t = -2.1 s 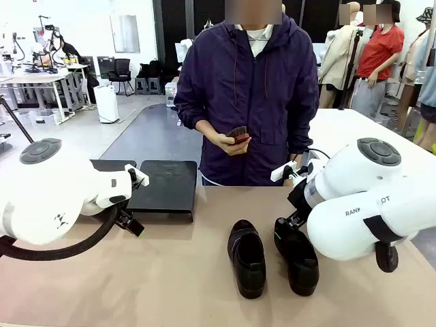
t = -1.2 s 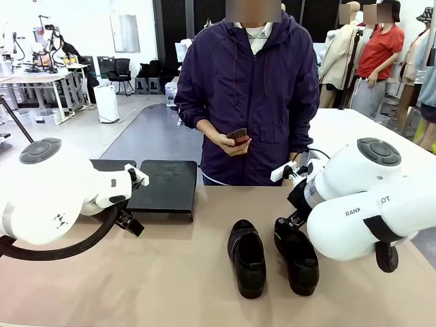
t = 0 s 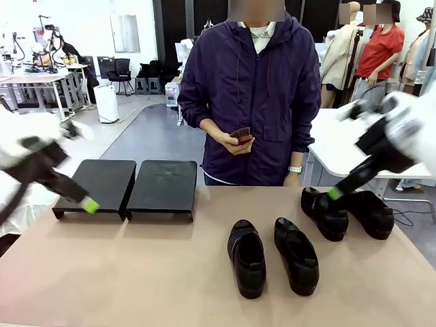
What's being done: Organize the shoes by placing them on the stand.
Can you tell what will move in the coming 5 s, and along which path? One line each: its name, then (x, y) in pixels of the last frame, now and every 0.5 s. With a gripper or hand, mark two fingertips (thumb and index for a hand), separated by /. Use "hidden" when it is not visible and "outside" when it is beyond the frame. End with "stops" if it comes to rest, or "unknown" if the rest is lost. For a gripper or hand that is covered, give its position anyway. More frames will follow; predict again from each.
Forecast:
black leather shoe: (326, 213) (326, 213) (326, 213) (326, 213) (326, 213) (312, 195) (278, 163) (252, 149) (249, 146) (252, 144) (254, 143)
red-brown shoe brush: (242, 136) (242, 136) (243, 136) (241, 136) (238, 137) (236, 138) (231, 138) (223, 135) (225, 121) (241, 119) (245, 116)
hand on the left: (238, 141)/(254, 138) (238, 141)/(254, 138) (238, 141)/(255, 138) (236, 141)/(253, 139) (233, 142)/(250, 140) (231, 142)/(249, 141) (226, 142)/(243, 141) (217, 138)/(234, 138) (219, 119)/(236, 127) (234, 115)/(247, 120) (241, 109)/(250, 116)
hand on the right: (285, 187)/(290, 196) (284, 181)/(287, 189) (283, 168)/(281, 173) (329, 181)/(334, 190) (339, 206)/(345, 208) (325, 186)/(331, 197) (287, 150)/(295, 172) (261, 134)/(267, 158) (259, 131)/(264, 156) (262, 131)/(267, 155) (264, 130)/(269, 154)
robot's left gripper: (98, 211)/(79, 201) outside outside stops
robot's right gripper: (352, 180)/(329, 195) outside/(435, 181) outside outside outside outside/(419, 194) (385, 203)/(351, 217) (353, 213)/(317, 226) (428, 190)/(387, 186) outside/(429, 182) (425, 190)/(383, 184)

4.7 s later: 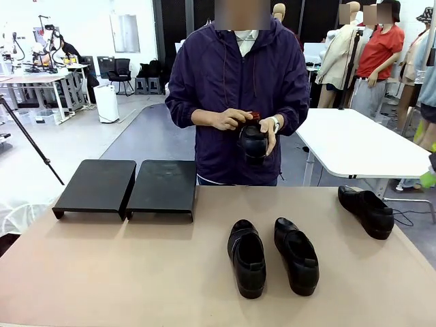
black leather shoe: (253, 143) (255, 143) (255, 143) (256, 144) (279, 157) (301, 170) (320, 196) (328, 214) stops
red-brown shoe brush: (247, 119) (243, 114) (224, 110) (222, 116) (229, 117) (237, 119) (241, 120) (242, 121) (242, 120) (239, 119) (234, 118)
hand on the left: (240, 113)/(252, 117) (241, 106)/(249, 115) (220, 103)/(232, 117) (217, 113)/(232, 123) (225, 115)/(240, 124) (232, 116)/(247, 126) (236, 118)/(250, 128) (237, 119)/(251, 129) (237, 119)/(251, 129) (234, 118)/(248, 127) (230, 116)/(244, 125)
hand on the right: (263, 130)/(268, 154) (266, 130)/(269, 154) (266, 129)/(270, 155) (266, 129)/(271, 155) (290, 144)/(296, 166) (315, 158)/(322, 178) (334, 186)/(342, 205) (342, 205)/(350, 223) (338, 190)/(348, 204) (313, 182)/(321, 191) (283, 185)/(287, 193)
robot's right gripper: outside/(424, 182) (400, 193)/(362, 189) outside/(413, 178) outside outside/(413, 182) outside outside outside outside (360, 232)/(319, 235) (308, 227)/(270, 229)

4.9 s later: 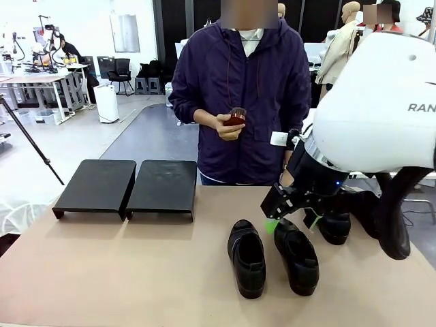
black leather shoe: (247, 258) (247, 258) (247, 258) (247, 258) (247, 258) (246, 258) (246, 256) (240, 251) (222, 260) (204, 269) (190, 276)
red-brown shoe brush: (235, 118) (231, 117) (228, 116) (227, 116) (231, 118) (236, 119) (246, 118) (248, 117) (245, 117) (242, 117) (240, 118)
hand on the left: (230, 117)/(245, 125) (227, 115)/(241, 124) (223, 114)/(238, 123) (222, 114)/(237, 123) (226, 117)/(241, 125) (232, 118)/(246, 126) (242, 116)/(256, 125) (244, 115)/(258, 125) (241, 115)/(255, 125) (238, 115)/(252, 125) (236, 116)/(250, 126)
hand on the right: (283, 185)/(287, 193) outside outside outside outside outside outside outside outside outside (394, 185)/(392, 203)
robot's right gripper: (308, 226)/(270, 228) (310, 235)/(270, 235) (287, 242)/(251, 236) (284, 259)/(250, 253) (280, 266)/(249, 260) (269, 262)/(254, 260) (261, 262)/(260, 262) (259, 248)/(258, 248) (271, 256)/(269, 255) (254, 265)/(252, 264) (188, 293)/(186, 292)

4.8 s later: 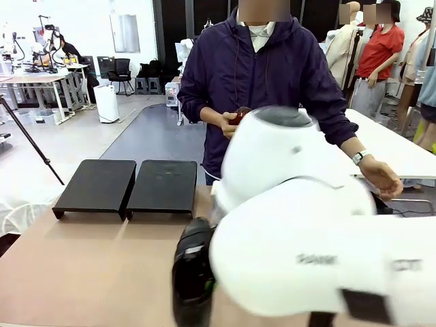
black leather shoe: (193, 274) (185, 278) (176, 283) stops
black leather shoe: (367, 212) (367, 212) (367, 212) (367, 212) (359, 189) hidden hidden (259, 138) (259, 137) (262, 136) (268, 136)
red-brown shoe brush: (240, 117) (240, 118) (240, 119) (244, 121) hidden hidden (229, 117) (222, 117) (222, 117) (228, 112) (251, 105)
hand on the left: (236, 115)/(250, 125) (236, 116)/(250, 127) (236, 117)/(250, 128) (239, 119)/(253, 129) (238, 119)/(253, 129) (232, 117)/(247, 126) (223, 115)/(238, 125) (217, 116)/(232, 124) (217, 115)/(232, 124) (224, 108)/(237, 120) (252, 96)/(256, 106)
hand on the right: (396, 181)/(391, 198) (391, 192)/(393, 210) (386, 204)/(395, 223) (385, 204)/(395, 223) outside outside outside (268, 125)/(272, 145) (268, 124)/(272, 145) (272, 123)/(276, 143) (279, 124)/(283, 144)
robot's right gripper: (208, 288)/(206, 287) (188, 288)/(186, 288) (187, 292)/(179, 289) (196, 291)/(169, 283) (201, 274)/(160, 264) (237, 264)/(191, 258) (245, 277)/(197, 274) (383, 264)/(344, 239) outside outside outside

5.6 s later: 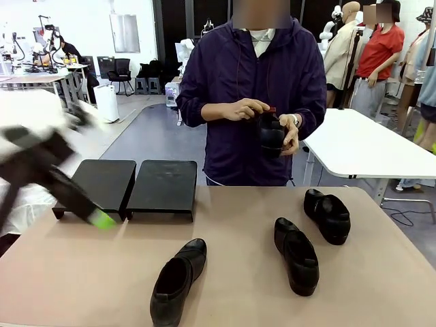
black leather shoe: (176, 283) (176, 283) (176, 283) (176, 283) (176, 283) (176, 283) (176, 283) (175, 281) (122, 255) (56, 222) (41, 215)
black leather shoe: (271, 136) (275, 134) (277, 131) (277, 129) (278, 128) (279, 129) (278, 129) (276, 128) (274, 128) stops
hand on the left: (260, 105)/(269, 108) (262, 103)/(272, 107) (262, 101)/(271, 105) (263, 99)/(273, 104) (265, 99)/(275, 103) (267, 99)/(277, 102) (266, 99)/(277, 104) (264, 97)/(274, 101) (261, 97)/(272, 101) stops
hand on the right: (282, 123)/(284, 144) (286, 123)/(289, 142) (289, 119)/(291, 139) (289, 117)/(291, 136) (290, 117)/(292, 136) (291, 117)/(293, 138) (290, 118)/(292, 138) (287, 117)/(289, 137) (285, 117)/(287, 136) stops
robot's left gripper: (107, 225)/(88, 203) (186, 291)/(148, 272) (191, 293)/(153, 274) (214, 285)/(178, 275) (208, 285)/(174, 274) (207, 288)/(176, 278) (197, 285)/(183, 281) (191, 284)/(189, 283) (173, 264)/(171, 264) (73, 215)/(70, 215) (60, 205)/(57, 206)

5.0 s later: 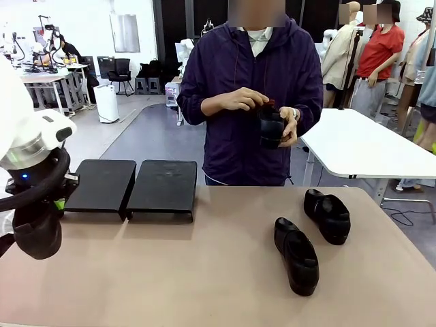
black leather shoe: (41, 215) (47, 206) (62, 181) (78, 169) (81, 175) (83, 178) stops
red-brown shoe brush: (263, 105) (264, 104) (265, 103) (266, 102) (267, 103) (266, 102) (266, 102) (266, 102) (265, 101) (262, 99) (233, 95)
hand on the left: (258, 96)/(268, 100) (258, 95)/(269, 98) (259, 93)/(269, 94) (260, 92)/(270, 93) (260, 93)/(270, 92) (260, 93)/(270, 93) (261, 92)/(272, 93) (260, 92)/(270, 94) (260, 91)/(270, 92) (255, 90)/(265, 92) (227, 95)/(240, 102)
robot's left gripper: (60, 205)/(57, 206) (64, 207)/(61, 207) (77, 174)/(75, 174) (88, 168)/(86, 168) (89, 173)/(88, 173) (93, 172)/(83, 171) (97, 169)/(74, 167) (97, 169)/(72, 174) (26, 176)/(7, 194) (25, 185)/(5, 203) (25, 180)/(6, 198)

